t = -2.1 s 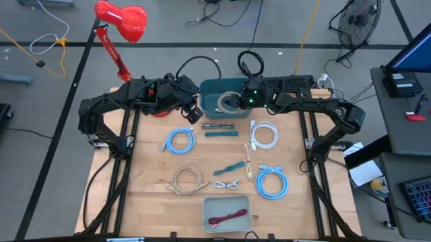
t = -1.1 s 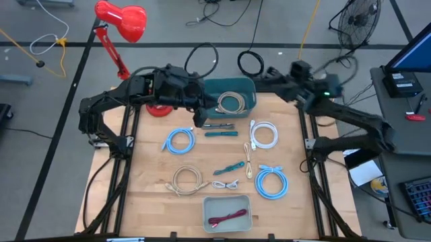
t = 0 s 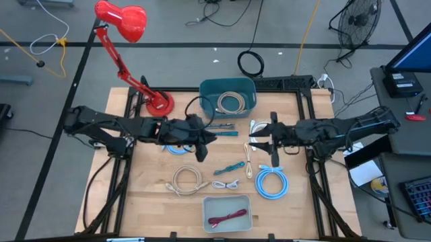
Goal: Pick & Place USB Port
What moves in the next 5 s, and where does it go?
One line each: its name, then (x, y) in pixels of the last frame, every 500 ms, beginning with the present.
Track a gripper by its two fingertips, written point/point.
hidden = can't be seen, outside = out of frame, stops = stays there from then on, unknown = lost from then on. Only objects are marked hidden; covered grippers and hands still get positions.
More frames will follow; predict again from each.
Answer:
robot's left gripper: (216, 135)/(217, 138) (212, 134)/(213, 136) (198, 133)/(199, 135) (197, 124)/(198, 127) (204, 139)/(205, 142) (210, 131)/(211, 134) (213, 127)/(214, 134) (220, 126)/(220, 130) (215, 122)/(215, 127) (215, 126)/(215, 131) (215, 128)/(215, 133)

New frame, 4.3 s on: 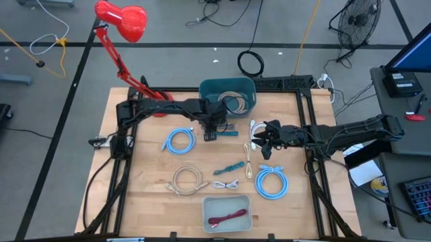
dark green bundled cable: (222, 134) (222, 134) (222, 134) (222, 134) (222, 134) (222, 134) (222, 134) (222, 134) (222, 135) (223, 135) (228, 121)
robot's left gripper: (214, 124)/(214, 129) (215, 128)/(215, 133) (212, 121)/(213, 126) (220, 127)/(220, 132) (223, 129)/(224, 134) (220, 133)/(221, 138) (220, 132)/(220, 137) (218, 133)/(218, 137) (217, 134)/(217, 139) (219, 138)/(219, 139) (224, 127)/(224, 127)

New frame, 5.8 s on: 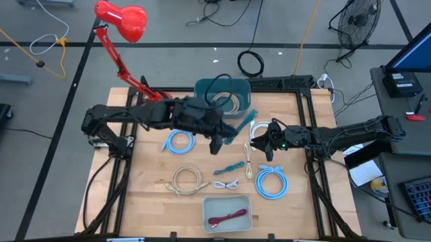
dark green bundled cable: (240, 127) (233, 167) (226, 208) (227, 209) (228, 209) (229, 210) (227, 212) (227, 209) stops
robot's left gripper: (237, 132)/(238, 133) (231, 171)/(231, 171) (221, 212)/(220, 213) (223, 225)/(223, 226) (221, 219)/(221, 219) (223, 213)/(223, 214) (222, 213)/(222, 214) (221, 210)/(221, 210) (221, 206)/(221, 209) (222, 208)/(221, 212) (236, 209)/(235, 213)
robot's right gripper: (250, 144)/(251, 141) (248, 140)/(249, 137) (248, 136)/(249, 133) (248, 136)/(249, 133) (248, 138)/(249, 135) (248, 138)/(249, 135) (249, 141)/(249, 138) stops

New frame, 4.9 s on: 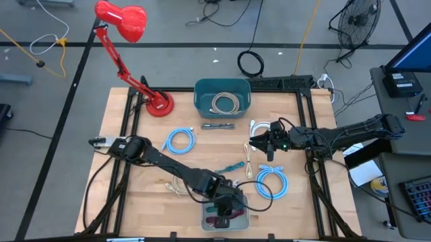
robot's left gripper: (233, 210)/(232, 214) (245, 205)/(244, 210) (225, 170)/(225, 175) (206, 155)/(207, 160) (201, 133)/(203, 136) (203, 125)/(205, 128) (212, 128)/(213, 132) (213, 122)/(215, 125) (212, 123)/(214, 127) (211, 127)/(213, 130) (208, 137)/(209, 141)
robot's right gripper: (249, 143)/(250, 139) (249, 143)/(250, 140) (249, 142)/(250, 139) (255, 137)/(258, 135) (264, 134)/(267, 133) (269, 136)/(272, 134) (249, 120)/(249, 120) (284, 84)/(281, 84) (254, 105)/(257, 104) (275, 124)/(283, 122) (270, 137)/(278, 136)

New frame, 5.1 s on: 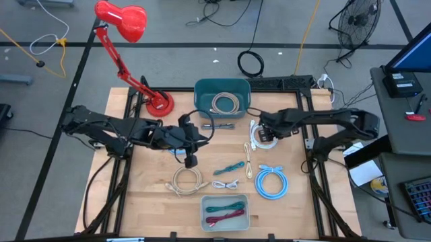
white coiled cable: (264, 135) (264, 135) (264, 135) (262, 136) (260, 137) (260, 137) (258, 132) (245, 108) (230, 81) (223, 85) (216, 88)
robot's left gripper: (208, 138)/(209, 142) (208, 138)/(209, 142) (206, 138)/(206, 142) (204, 137)/(205, 141) (204, 137)/(204, 142) (204, 137)/(204, 141) (204, 135)/(204, 139) (204, 135)/(204, 139) (201, 136)/(202, 140) (190, 126)/(191, 130) (182, 122)/(183, 126)
robot's right gripper: (271, 138)/(279, 136) (269, 136)/(278, 134) (273, 137)/(281, 135) (275, 141)/(281, 141) (276, 141)/(277, 141) (272, 138)/(273, 138) (268, 133)/(269, 133) (254, 103)/(255, 103) (241, 82)/(242, 83) (230, 87)/(231, 87) (227, 87)/(228, 87)

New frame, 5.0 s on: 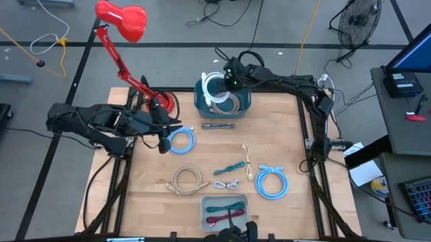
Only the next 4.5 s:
white coiled cable: (216, 88) (215, 92) (213, 96) (213, 96) (214, 99) (214, 98) (216, 97) (215, 97) (215, 102) (215, 106)
robot's right gripper: (227, 87)/(228, 87) (227, 87)/(228, 87) (224, 93)/(225, 93) (224, 98)/(225, 98) (225, 97)/(226, 97) (225, 95)/(226, 95) (228, 93)/(229, 92) (226, 92)/(227, 92) (226, 102)/(227, 102) (222, 102)/(228, 101)

